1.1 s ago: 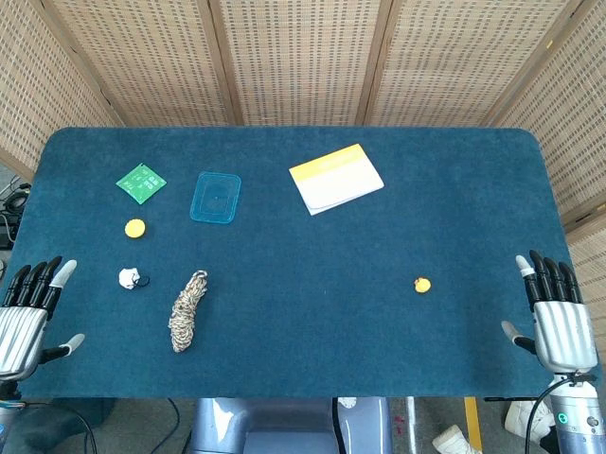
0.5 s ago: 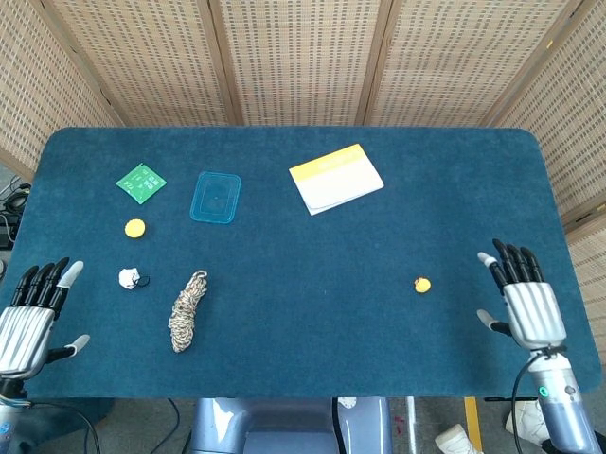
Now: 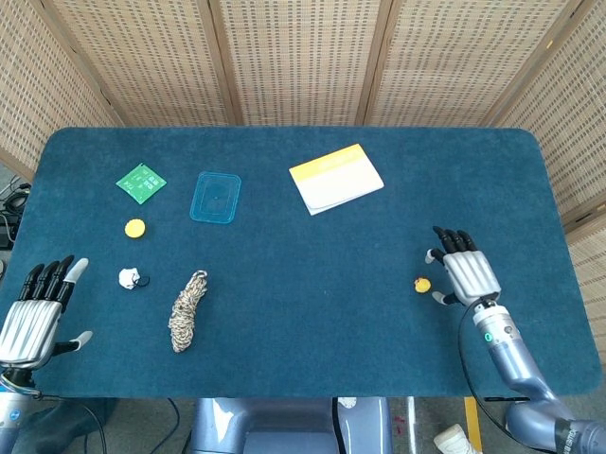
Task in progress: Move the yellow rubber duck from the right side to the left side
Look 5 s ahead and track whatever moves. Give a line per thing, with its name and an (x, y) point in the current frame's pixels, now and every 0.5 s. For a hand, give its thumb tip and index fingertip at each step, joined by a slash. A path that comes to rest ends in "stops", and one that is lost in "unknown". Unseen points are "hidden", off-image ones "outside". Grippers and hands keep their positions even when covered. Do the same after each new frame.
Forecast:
yellow rubber duck: (422, 285) (422, 285) (422, 285) (422, 285) (419, 285) (406, 282) (346, 270) (283, 275) stops
right hand: (435, 294)/(428, 260) (423, 296)/(417, 268) (425, 298)/(419, 272) (424, 296)/(421, 276) (420, 295)/(418, 276) (408, 291)/(404, 272) (347, 279)/(343, 261) (284, 285)/(278, 268) (284, 289)/(271, 258) (315, 274)/(296, 229) (365, 249)/(344, 193)

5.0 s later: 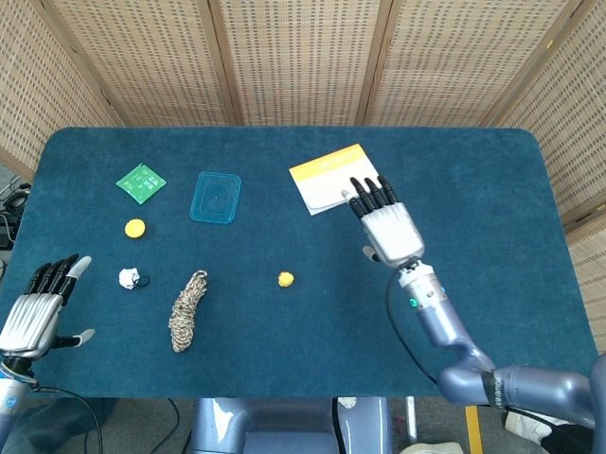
yellow rubber duck: (285, 279) (285, 279) (285, 279) (285, 279) (285, 279) (285, 279) (284, 276) (222, 232) (168, 217) (134, 222) (134, 226)
left hand: (93, 332)/(89, 258) (148, 319)/(167, 249) (230, 294)/(268, 244) (261, 287)/(280, 265) (272, 288)/(290, 267) (277, 288)/(291, 270) (277, 285)/(289, 269) (216, 242)/(225, 223) (164, 228)/(169, 208) (132, 232)/(136, 214) (132, 236)/(134, 218)
right hand: (365, 249)/(344, 193) (485, 286)/(487, 220) (512, 316)/(529, 248) (520, 312)/(538, 246) (522, 311)/(540, 248) (524, 311)/(541, 249) (526, 311)/(542, 250) (520, 312)/(532, 250) (513, 316)/(522, 252) (507, 321)/(513, 253) (508, 319)/(516, 252)

